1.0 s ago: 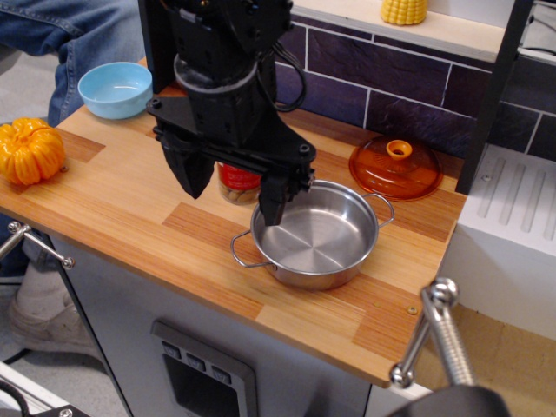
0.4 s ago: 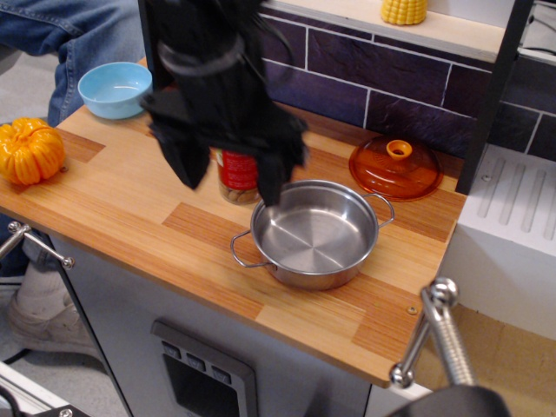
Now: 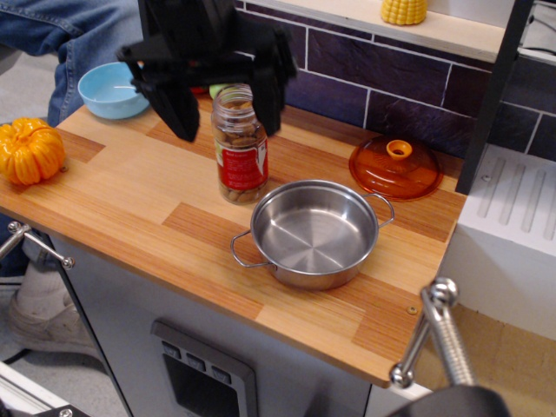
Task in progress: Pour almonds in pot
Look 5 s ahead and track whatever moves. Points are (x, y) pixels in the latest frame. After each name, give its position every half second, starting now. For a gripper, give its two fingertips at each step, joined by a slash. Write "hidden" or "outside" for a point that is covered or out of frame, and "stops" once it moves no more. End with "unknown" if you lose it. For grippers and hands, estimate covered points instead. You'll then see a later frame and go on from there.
almond jar with red label: (241, 146) (241, 146) (241, 146) (241, 146) (240, 148) (242, 152) (249, 157) (249, 132) (242, 84) (293, 89) (299, 105)
steel pot with two handles: (314, 234) (314, 234) (314, 234) (314, 234) (314, 234) (314, 234) (315, 235) (319, 237) (322, 241) stops
black robot gripper: (189, 141)/(271, 135) (150, 83)/(229, 54) (135, 71)/(205, 39) (156, 83)/(218, 56) (182, 116)/(240, 90) (205, 155)/(264, 128) (219, 174)/(278, 148) (219, 149)/(278, 126) (213, 102)/(270, 80) (260, 105)/(316, 93) (268, 117)/(324, 106)

